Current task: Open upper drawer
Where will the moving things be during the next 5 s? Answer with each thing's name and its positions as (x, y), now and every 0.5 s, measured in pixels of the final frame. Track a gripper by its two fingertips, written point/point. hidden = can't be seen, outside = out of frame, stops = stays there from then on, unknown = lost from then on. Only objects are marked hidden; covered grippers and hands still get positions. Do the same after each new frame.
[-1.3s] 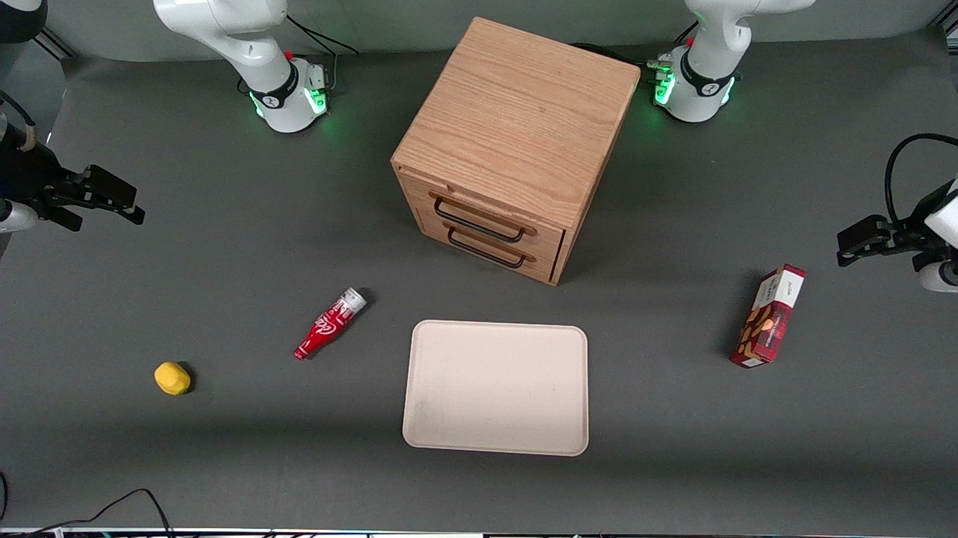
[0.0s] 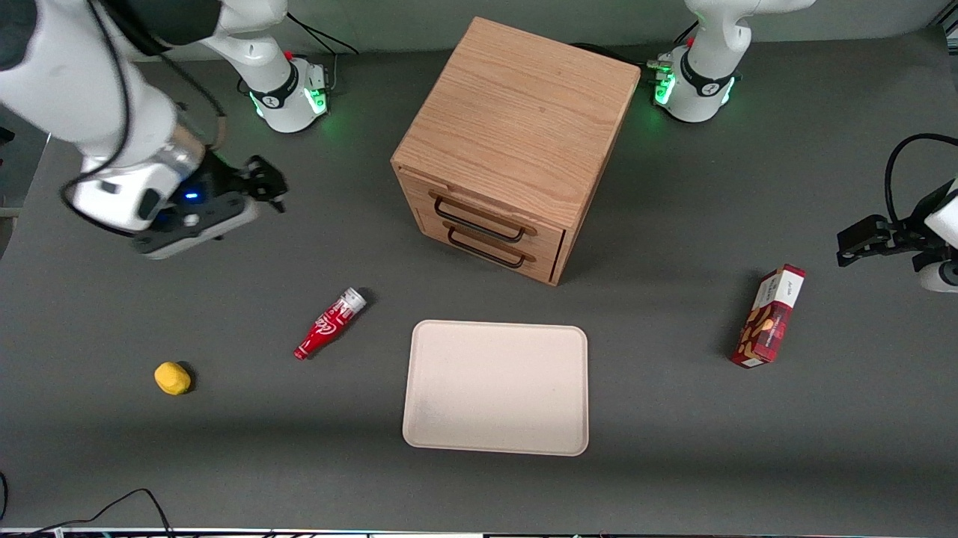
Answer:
wooden upper drawer with black handle: (506, 155) (506, 155) (506, 155) (506, 155) (506, 156) (503, 162) (500, 169) (489, 192) (474, 226) (460, 256) (454, 269)
gripper: (218, 234)/(276, 209) (340, 223)/(384, 186) (400, 243)/(432, 200) (428, 259)/(453, 214) (451, 261)/(474, 217) (462, 267)/(484, 224) (453, 283)/(473, 240) (434, 307)/(455, 263) (411, 344)/(434, 300) (390, 376)/(417, 332) (375, 391)/(403, 346)

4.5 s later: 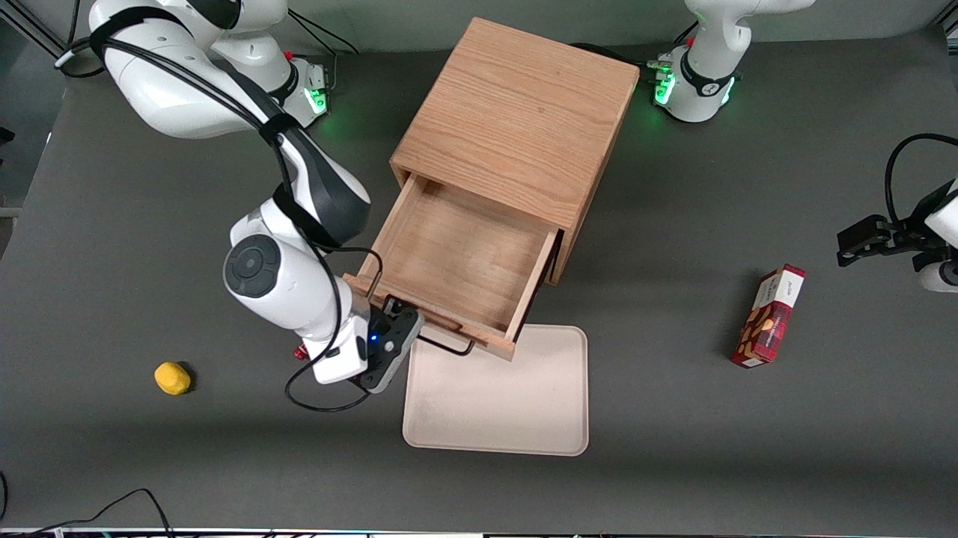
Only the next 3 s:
gripper: (389, 377)/(416, 333) (375, 391)/(403, 346) (376, 391)/(406, 347) (381, 375)/(421, 340) (334, 340)/(382, 311) (188, 275)/(251, 264) (65, 241)/(126, 245)

